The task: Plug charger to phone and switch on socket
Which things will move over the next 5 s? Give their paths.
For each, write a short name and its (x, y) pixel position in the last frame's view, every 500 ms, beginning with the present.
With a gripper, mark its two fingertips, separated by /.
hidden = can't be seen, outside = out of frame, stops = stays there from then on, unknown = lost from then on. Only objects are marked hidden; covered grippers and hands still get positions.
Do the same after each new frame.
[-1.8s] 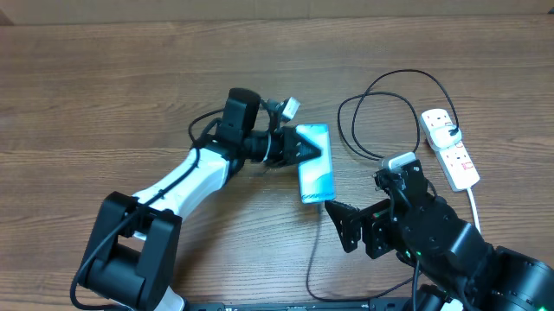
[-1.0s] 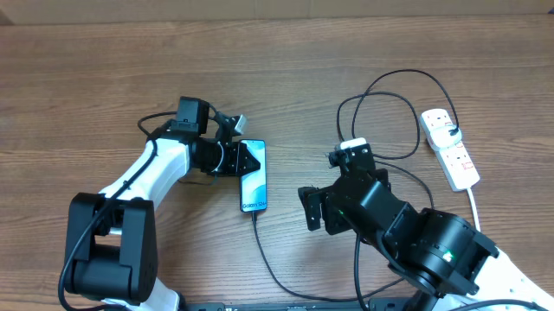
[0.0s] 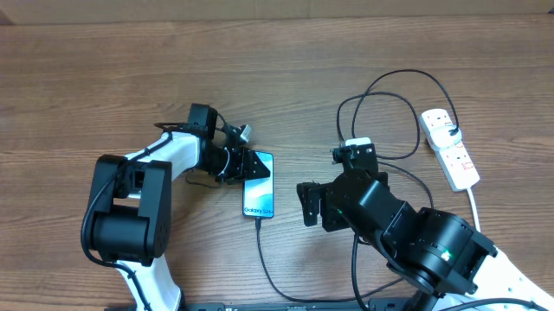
robot's left gripper: (258, 177)/(268, 174) (247, 176)/(261, 171) (248, 176)/(263, 172) (246, 175)/(262, 171) (244, 175)/(260, 170) (240, 174)/(257, 169) (241, 166)/(258, 161) (216, 164)/(251, 154) (141, 173)/(195, 163) (113, 235)/(168, 219) (111, 239)/(167, 223)
robot's right gripper: (302, 189)/(351, 181) (302, 188)/(350, 180) (302, 189)/(350, 180) (302, 189)/(350, 180) (302, 188)/(350, 180) (302, 188)/(350, 180) (302, 189)/(350, 180) (302, 170)/(322, 167) (388, 162)/(388, 162) (469, 152)/(469, 152) (471, 136)/(471, 136)

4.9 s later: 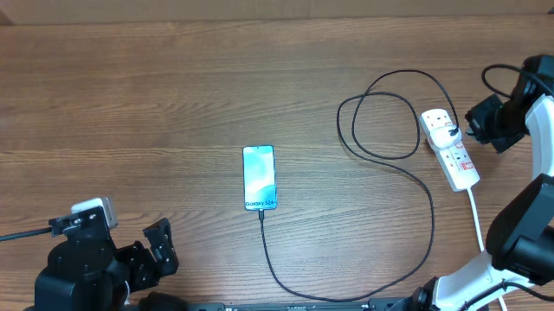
robot's left gripper: (111, 239)/(167, 223) (104, 242)/(159, 221) (92, 258)/(146, 235) (80, 284)/(134, 265) (78, 289)/(132, 271) stops
robot's right gripper: (470, 133)/(470, 133) (466, 146)/(466, 146) (462, 146)/(462, 146) (456, 146)/(456, 147) (460, 143)/(460, 143) (462, 141)/(462, 141) (455, 143)/(455, 143) (458, 136)/(458, 136) (461, 141)/(461, 141) (463, 142)/(463, 142) (456, 146)/(456, 146)

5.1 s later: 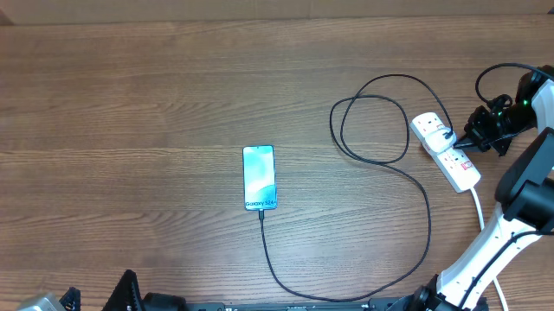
robot's left gripper: (78, 289)/(132, 271) (78, 289)/(132, 271) (78, 289)/(131, 271) (71, 300)/(122, 273) outside outside outside outside stops
robot's right gripper: (456, 146)/(456, 146) (454, 147)/(454, 147) (492, 124)/(492, 124) outside outside (517, 187)/(528, 182) outside outside outside (400, 184)/(452, 165) (380, 181)/(424, 169)

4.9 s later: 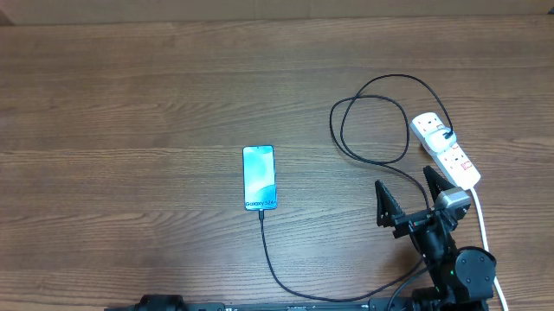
robot's left gripper: outside outside outside outside outside (113, 203)/(158, 189) (135, 186)/(179, 178) (140, 185)/(185, 180) stops
robot's right gripper: (379, 182)/(424, 168) (380, 179)/(424, 171) (393, 175)/(438, 171) stops

